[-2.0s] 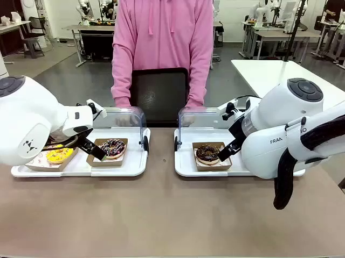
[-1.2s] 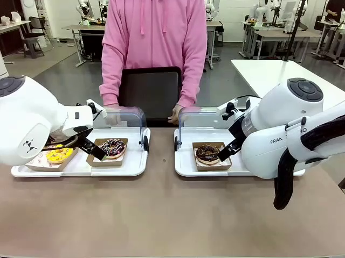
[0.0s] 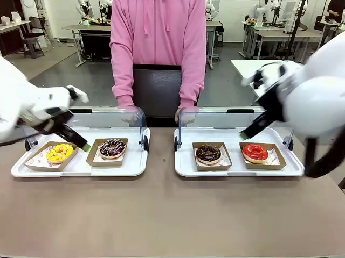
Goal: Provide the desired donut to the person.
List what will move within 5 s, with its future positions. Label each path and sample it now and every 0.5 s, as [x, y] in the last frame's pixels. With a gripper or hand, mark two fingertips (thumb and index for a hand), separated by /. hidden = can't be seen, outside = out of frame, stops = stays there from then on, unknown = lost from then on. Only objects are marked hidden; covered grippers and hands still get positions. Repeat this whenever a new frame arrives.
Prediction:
black serving tray: [161, 92] [163, 89] [163, 87] [163, 84] [163, 82] [163, 79] [164, 78] [168, 79] [173, 79] [172, 78] [177, 77]
hand on the left: [137, 117]/[133, 124] [137, 105]/[133, 113] [135, 101]/[133, 109] [133, 97]/[132, 104] [130, 92]/[132, 99] [128, 88]/[132, 94] [129, 86]/[133, 92] [134, 87]/[138, 93] [140, 87]/[143, 93] [118, 92]/[111, 104] [118, 95]/[108, 106]
hand on the right: [176, 121]/[182, 125] [180, 111]/[185, 117] [184, 106]/[188, 112] [187, 101]/[190, 107] [191, 96]/[193, 102] [194, 91]/[196, 97] [197, 89]/[198, 95] [202, 90]/[202, 96] [207, 90]/[208, 96] [204, 87]/[206, 93] [209, 84]/[212, 90]
robot's left gripper: [89, 150]/[72, 139] [40, 134]/[29, 125] [25, 125]/[16, 117] [19, 121]/[11, 113] [18, 122]/[9, 114] stops
robot's right gripper: [257, 124]/[241, 138] [298, 113]/[287, 129] [310, 111]/[300, 126] [314, 105]/[305, 122] [313, 101]/[305, 118] [310, 97]/[303, 115] stops

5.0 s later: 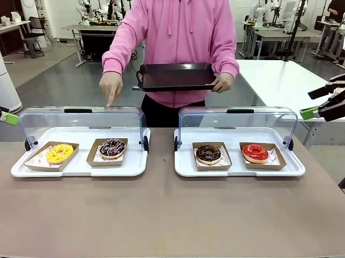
black serving tray: [177, 77] [176, 77] [172, 78] stops
robot's left gripper: [17, 122]/[8, 114] [17, 122]/[8, 114] [17, 122]/[8, 114] [18, 123]/[10, 115] [62, 161]/[61, 144] [73, 170]/[81, 149] [76, 168]/[83, 148] [89, 168]/[95, 149] [92, 168]/[98, 149] [92, 165]/[97, 146] [97, 157]/[98, 152]

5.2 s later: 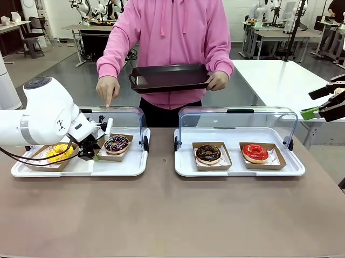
black serving tray: [170, 78] [170, 78] [169, 78] [169, 78] [170, 78] [169, 79] [169, 80] [168, 84] [163, 94] [161, 97] [159, 99]
rainbow-sprinkled donut in cardboard box: [113, 147] [115, 144] [108, 146] [99, 142] [88, 131] [82, 124] [82, 124] [82, 124] [82, 124] [93, 112] [107, 97]
hand on the left: [115, 97]/[107, 107] [115, 97]/[107, 107] [116, 97]/[107, 107] [120, 93]/[112, 103] [129, 82]/[125, 93] [133, 76]/[131, 88] [132, 77]/[129, 88] [127, 80]/[124, 90] [111, 85]/[112, 96] [108, 87]/[108, 98] [107, 88]/[107, 99]
hand on the right: [205, 83]/[207, 89] [205, 83]/[207, 89] [205, 82]/[207, 89] [205, 82]/[207, 89] [206, 82]/[207, 89] [205, 83]/[206, 90] [205, 83]/[208, 92] [208, 85]/[213, 95] [211, 94]/[215, 101] [211, 96]/[215, 103] [210, 97]/[215, 104]
robot's left gripper: [97, 158]/[98, 151] [100, 156]/[100, 155] [97, 154]/[97, 154] [82, 165]/[83, 165] [59, 147]/[59, 147] [53, 140]/[53, 140] [53, 140]/[54, 140] [53, 140]/[54, 140] [53, 140]/[54, 140] [53, 140]/[54, 140] [73, 116]/[73, 115]

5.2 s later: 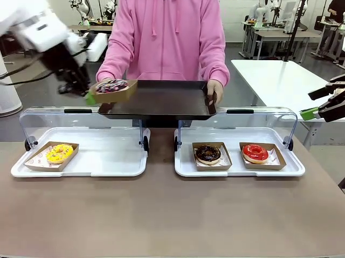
black serving tray: [158, 100] [158, 100] [158, 100] [158, 100] [158, 100] [157, 94] [156, 87] stops
rainbow-sprinkled donut in cardboard box: [113, 91] [127, 88] [136, 87] [136, 91] [136, 92] [135, 87] [136, 81] stops
hand on the left: [107, 89]/[106, 100] [105, 90]/[106, 101] [105, 91]/[106, 101] [105, 91]/[106, 101] [104, 91]/[106, 101] [107, 87]/[107, 97] [112, 82]/[111, 91] [115, 81]/[113, 90] stops
hand on the right: [210, 97]/[215, 104] [209, 97]/[215, 104] [209, 97]/[215, 104] [209, 97]/[215, 104] [209, 97]/[214, 104] [205, 91]/[209, 98] [198, 84]/[203, 92] [195, 86]/[201, 94] [194, 89]/[202, 95] [194, 92]/[203, 96] [193, 92]/[202, 96]
robot's left gripper: [93, 103]/[94, 103] [122, 94]/[122, 94] [122, 96]/[122, 96] [123, 104]/[125, 93] [119, 99]/[122, 84] [115, 95]/[118, 81] [115, 102]/[120, 89] [115, 97]/[120, 84] stops

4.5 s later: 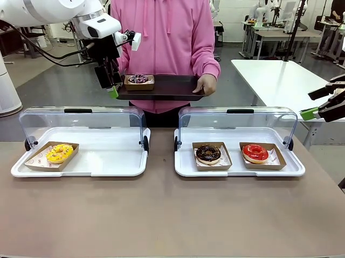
black serving tray: [157, 88] [157, 88] [157, 87] [157, 87] [157, 87] [157, 87] [157, 87] [157, 87] [157, 87] [154, 87] [151, 84]
hand on the right: [194, 92]/[203, 96] [193, 92]/[202, 96] [192, 92]/[202, 96] [192, 92]/[202, 95] [191, 91]/[201, 95] [191, 91]/[201, 95] [191, 91]/[201, 95] [191, 91]/[201, 95] [190, 92]/[200, 95] [188, 91]/[198, 97] [197, 96]/[205, 106]
robot's left gripper: [115, 97]/[119, 84] [114, 98]/[118, 85] [68, 116]/[69, 100] [28, 118]/[23, 101] [20, 122]/[18, 107] [20, 126]/[18, 111] stops

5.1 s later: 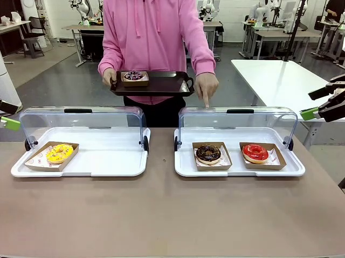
robot's right gripper: [310, 98]/[303, 116] [310, 98]/[303, 116] [310, 98]/[303, 116] [310, 98]/[303, 116] [274, 117]/[271, 140] [239, 147]/[239, 171] [243, 146]/[243, 170] [243, 152]/[246, 175] [236, 157]/[241, 180] [226, 157]/[232, 179] [224, 155]/[231, 177]

